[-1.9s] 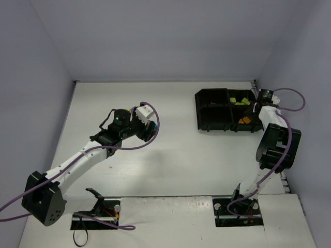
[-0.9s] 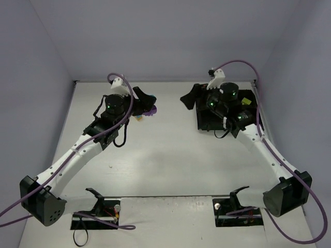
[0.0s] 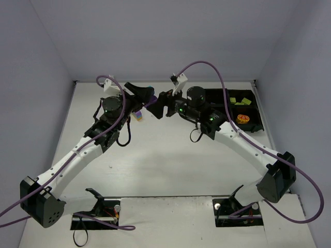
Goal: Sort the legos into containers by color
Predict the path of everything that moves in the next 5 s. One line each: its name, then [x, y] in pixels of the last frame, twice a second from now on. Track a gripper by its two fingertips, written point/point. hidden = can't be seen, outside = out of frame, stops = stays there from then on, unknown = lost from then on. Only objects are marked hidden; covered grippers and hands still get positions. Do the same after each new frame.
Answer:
purple oval lego: [151, 101] [152, 106] [164, 117] [188, 108] [199, 96] hidden hidden hidden hidden [206, 103] [208, 103]
teal square lego: [150, 90] [151, 94] hidden [134, 100] [131, 123] [133, 131] [134, 133] [136, 134] [136, 134] [137, 134] [139, 131]
left gripper: [152, 95]/[154, 89] [153, 99]/[155, 93] [144, 97]/[146, 91] [138, 105]/[140, 99] [135, 126]/[133, 121] [136, 134]/[134, 130] [137, 135]/[135, 131] [139, 136]/[137, 132] [140, 136]/[137, 132] [140, 136]/[137, 132] [143, 133]/[140, 129]
right gripper: [146, 107]/[159, 119] [149, 108]/[156, 114] [162, 119]/[166, 114] [186, 110]/[190, 104] [199, 98]/[202, 93] [210, 95]/[214, 93] [209, 93]/[214, 91] [209, 92]/[214, 90] [208, 94]/[213, 92] [206, 93]/[216, 95] [204, 93]/[214, 96]

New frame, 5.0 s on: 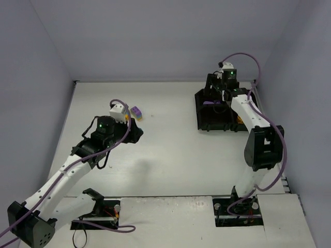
teal square lego: [140, 131] [158, 118] [180, 115] [184, 119] [186, 118] [201, 110] [209, 109] [209, 115] [209, 119] stops
lime green lego: [127, 111] hidden hidden [127, 111] [127, 111] [127, 111] [127, 111] hidden hidden hidden [131, 101]
teal square lego: [126, 114] hidden hidden [126, 114] [126, 114] hidden hidden hidden hidden hidden [129, 104]
left gripper: [143, 133]/[140, 129] [161, 122]/[158, 116] [181, 119]/[178, 111] [184, 123]/[183, 114] [186, 122]/[185, 114] [170, 124]/[174, 109] [154, 123]/[157, 108] [140, 119]/[135, 112] [130, 117]/[118, 115] [129, 119]/[121, 118] [130, 111]/[124, 107]
right gripper: [204, 94]/[214, 96] [203, 97]/[212, 103] [200, 107]/[210, 112] [188, 107]/[195, 115] [186, 110]/[190, 116] [200, 106]/[205, 110] [208, 103]/[213, 107] [209, 102]/[214, 106] [208, 103]/[214, 108] [204, 107]/[210, 112] [176, 105]/[187, 110]

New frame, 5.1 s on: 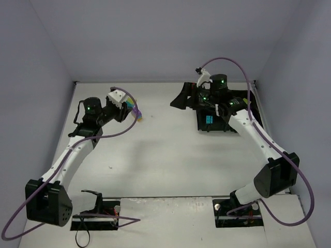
lime green lego: [131, 101] [143, 112] [146, 113] [159, 105] hidden hidden [238, 101] hidden [238, 101] stops
teal square lego: [129, 104] [139, 116] [141, 119] [144, 125] [142, 131] [142, 133] [142, 132] [142, 127] [141, 127] [140, 127] [145, 124]
left gripper: [131, 109]/[125, 104] [139, 122]/[133, 115] [141, 124]/[135, 117] [143, 130]/[138, 123] [141, 136]/[136, 129] [140, 138]/[136, 131] [141, 137]/[136, 130] [141, 132]/[134, 126] stops
right gripper: [170, 104]/[183, 109] [146, 113]/[155, 114] [144, 116]/[148, 111] [166, 106]/[170, 102] [223, 88]/[227, 91] [234, 94]/[239, 97] [215, 93]/[226, 98] [161, 107]/[174, 111] [142, 125]/[152, 125] [137, 130]/[142, 125] [142, 127]/[147, 122]

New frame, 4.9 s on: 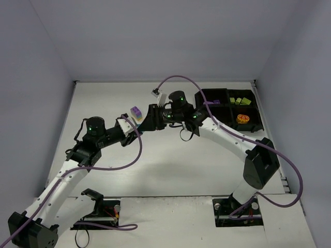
teal square lego: [141, 127] [164, 112] hidden [210, 117] [210, 117] [209, 115] [207, 115] hidden hidden hidden hidden
orange square lego: hidden [138, 132] [139, 134] [139, 134] [139, 135] [139, 135] [139, 135] [139, 135] [139, 135] [139, 134] [145, 131]
left gripper: [140, 133]/[133, 126] [142, 136]/[137, 129] [142, 138]/[138, 131] [143, 138]/[138, 131] [144, 138]/[138, 132] [143, 139]/[138, 132] [143, 139]/[138, 132] [143, 139]/[138, 132] [143, 138]/[138, 132] [143, 137]/[138, 131] [145, 136]/[130, 118]
right gripper: [137, 130]/[142, 125] [168, 113]/[173, 108] [204, 107]/[209, 108] [207, 113]/[214, 114] [207, 113]/[214, 114] [205, 111]/[216, 114] [201, 108]/[215, 112] [162, 114]/[174, 117] [141, 125]/[153, 126] [137, 131]/[145, 131] [141, 129]/[148, 129]

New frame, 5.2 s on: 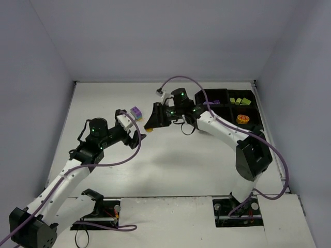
orange square lego: [149, 129] [195, 115] [235, 112] [239, 118] [237, 120] [237, 120] [237, 120] hidden hidden hidden hidden
purple curved-top lego: [136, 111] [136, 111] [136, 111] [136, 111] [136, 111] [136, 111] [135, 111] [135, 112] [135, 111] [132, 102] [135, 100]
long teal lego: [137, 114] [137, 114] [137, 114] hidden hidden [137, 114] [136, 114] [136, 114] [136, 114] [136, 103] [140, 100]
long yellow-orange lego: [138, 117] [138, 117] [138, 117] [138, 117] [138, 117] [138, 117] [137, 117] [137, 117] [137, 116] [138, 104] [144, 101]
left gripper: [146, 135]/[125, 111] [139, 127]/[113, 108] [132, 121]/[111, 108] [139, 107]/[123, 102] [144, 104]/[128, 104] [145, 105]/[129, 109] [145, 108]/[128, 113] [141, 114]/[129, 114] [139, 112]/[131, 112] [137, 104]/[130, 100] [139, 103]/[134, 98]
right gripper: [144, 128]/[152, 127] [191, 112]/[199, 113] [230, 109]/[240, 110] [236, 106]/[247, 109] [228, 107]/[238, 111] [221, 109]/[229, 115] [220, 111]/[227, 117] [218, 112]/[226, 118] [214, 112]/[222, 118] [185, 112]/[196, 117] [163, 113]/[175, 117]

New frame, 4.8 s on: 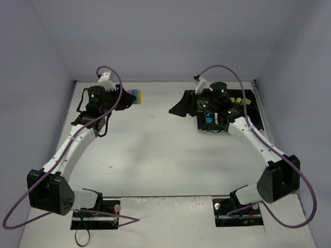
purple curved-top lego: [131, 96] [141, 105] [144, 108] [145, 111] [145, 110] [146, 110] [146, 111] [146, 112] [146, 109] [146, 108] [149, 112]
long teal lego: [136, 97] [146, 105] [149, 109] [150, 112] [150, 111] [150, 111] [151, 112] [151, 113] [151, 110] [151, 109] [154, 113]
long yellow-orange lego: [139, 97] [151, 106] [153, 110] [155, 112] [155, 112] [155, 112] [156, 113] [156, 113] [156, 110] [156, 109] [160, 114]
left gripper: [136, 99]/[130, 94] [145, 108]/[139, 104] [147, 112]/[141, 107] [149, 115]/[142, 110] [148, 114]/[142, 109] [149, 114]/[143, 109] [149, 115]/[143, 110] [149, 115]/[143, 110] [150, 113]/[144, 107] [150, 111]/[143, 106] [152, 116]/[146, 111]
right gripper: [169, 112]/[182, 116] [155, 115]/[166, 118] [151, 116]/[159, 111] [152, 118]/[159, 111] [173, 113]/[176, 110] [171, 117]/[174, 111] [160, 114]/[162, 107] [154, 115]/[159, 105] [153, 119]/[159, 108] [153, 119]/[159, 108] [157, 123]/[163, 113]

